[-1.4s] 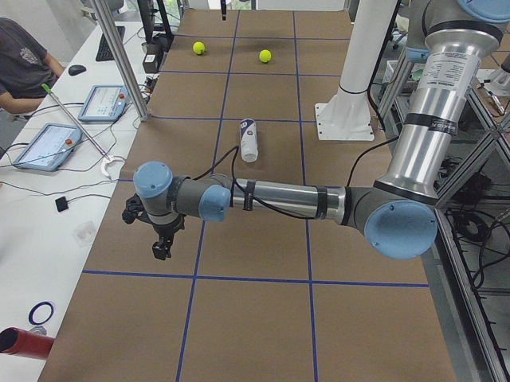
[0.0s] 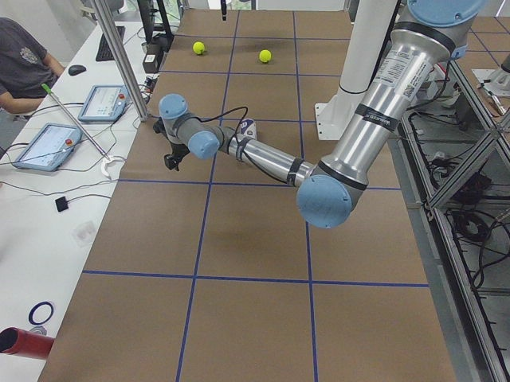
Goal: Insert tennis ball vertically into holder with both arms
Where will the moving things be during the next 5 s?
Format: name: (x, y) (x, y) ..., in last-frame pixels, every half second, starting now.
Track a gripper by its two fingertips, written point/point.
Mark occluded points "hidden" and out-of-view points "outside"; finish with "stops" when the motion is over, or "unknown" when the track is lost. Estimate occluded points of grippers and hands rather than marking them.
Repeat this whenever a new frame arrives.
clear tennis ball can: (249, 140) (249, 140) (249, 140) (249, 140) (249, 140) (249, 140) (249, 140) (249, 140) (249, 140) (244, 133) (237, 122)
robot's left gripper: (177, 175)/(196, 161) (191, 136)/(208, 126) (210, 118)/(228, 113) (225, 114)/(243, 113) (232, 115)/(250, 115) (234, 118)/(252, 118) (238, 121)/(255, 122) (240, 125)/(257, 125) (239, 128)/(257, 128) (240, 129)/(256, 129) (231, 114)/(245, 115)

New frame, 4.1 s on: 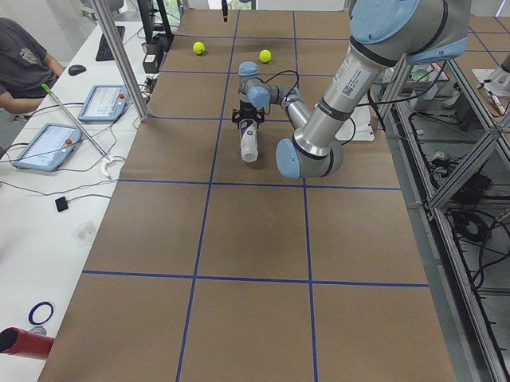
clear tennis ball can: (249, 140) (242, 130) (235, 118) (227, 100) (224, 93) (221, 86) (227, 91) (233, 95) (237, 96) (239, 98) (241, 99)
robot's left gripper: (239, 129)/(256, 129) (240, 128)/(255, 128) (226, 106)/(241, 107) (212, 76)/(226, 73) (206, 66)/(219, 60) (208, 71)/(220, 64) (214, 80)/(226, 73) (225, 81)/(236, 75) (227, 83)/(239, 77) (230, 84)/(242, 78) (231, 85)/(243, 79)

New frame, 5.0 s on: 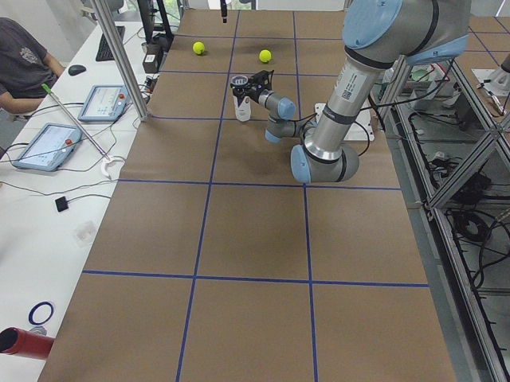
yellow tennis ball: (265, 56) (265, 56) (265, 56) (265, 56) (265, 56) (265, 56) (265, 56) (265, 56) (264, 57) (264, 57) (247, 55)
robot's right gripper: (225, 23)/(224, 17) (225, 24)/(224, 18) (233, 33)/(232, 28) (250, 42)/(248, 36) (261, 50)/(257, 43) (265, 56)/(260, 48) (267, 58)/(262, 50) (268, 60)/(263, 51) (267, 61)/(263, 54) (262, 60)/(259, 55) (244, 59)/(244, 55)

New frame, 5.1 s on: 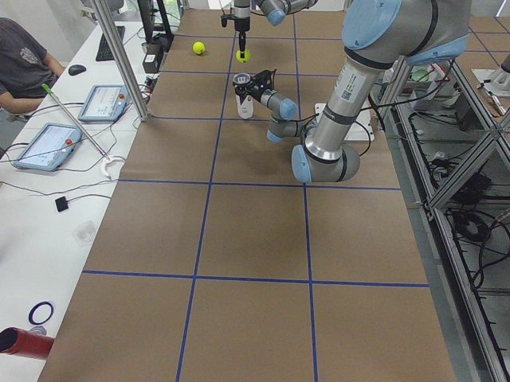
yellow tennis ball: (243, 55) (237, 53) (232, 52) (238, 62) (242, 69) (242, 72) (243, 74) (244, 82) (246, 99) (247, 114) (247, 113)
robot's right gripper: (241, 57)/(241, 53) (232, 49)/(234, 47) (229, 52)/(233, 50) (237, 67)/(240, 64) (241, 73)/(244, 70) (241, 76)/(244, 72) (241, 77)/(244, 73) (241, 78)/(244, 73) (240, 77)/(244, 71) (234, 66)/(238, 61) (212, 45)/(215, 37)

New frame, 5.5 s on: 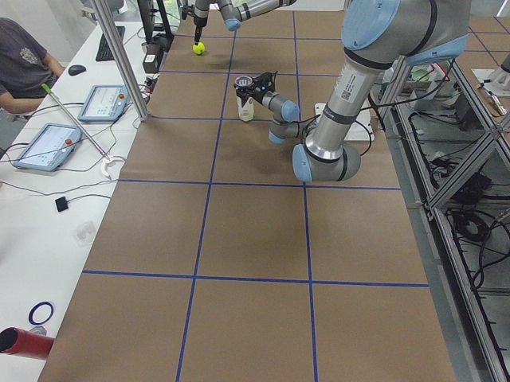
yellow tennis ball: (198, 48) (198, 48) (197, 48) (195, 47) (194, 47) (204, 48) (223, 54) (239, 64) (246, 71) (244, 74) (243, 75)
robot's right gripper: (197, 45)/(199, 35) (196, 48)/(199, 38) (199, 53)/(201, 42) (197, 52)/(200, 42) (195, 50)/(197, 43) (193, 48)/(197, 42) (222, 54)/(228, 51) (241, 67)/(246, 64) (241, 72)/(247, 70) (240, 75)/(245, 72) (239, 76)/(245, 73)

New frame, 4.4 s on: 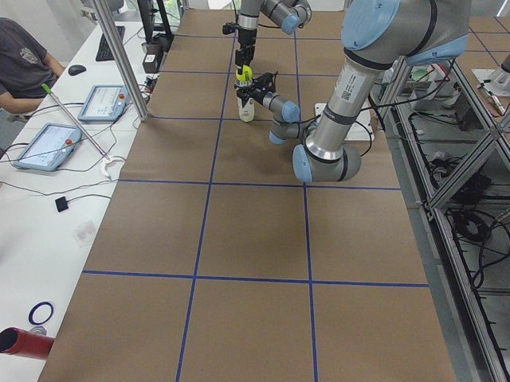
yellow tennis ball: (244, 74) (243, 75) (243, 77) (245, 92) (246, 105) stops
robot's left gripper: (235, 85)/(247, 78) (235, 86)/(247, 79) (235, 86)/(247, 79) (235, 86)/(248, 79) (235, 86)/(248, 79) (234, 86)/(247, 79) (234, 85)/(246, 78) (234, 91)/(247, 83) (236, 93)/(250, 85) (233, 101)/(246, 92) (206, 131)/(219, 120)
robot's right gripper: (240, 75)/(246, 72) (239, 76)/(245, 72) (239, 77)/(245, 73) (239, 78)/(245, 75) (237, 77)/(245, 72) (229, 65)/(237, 61) (225, 59)/(233, 54) (222, 56)/(231, 51) (222, 55)/(231, 50) (220, 51)/(228, 46) (216, 42)/(222, 35)

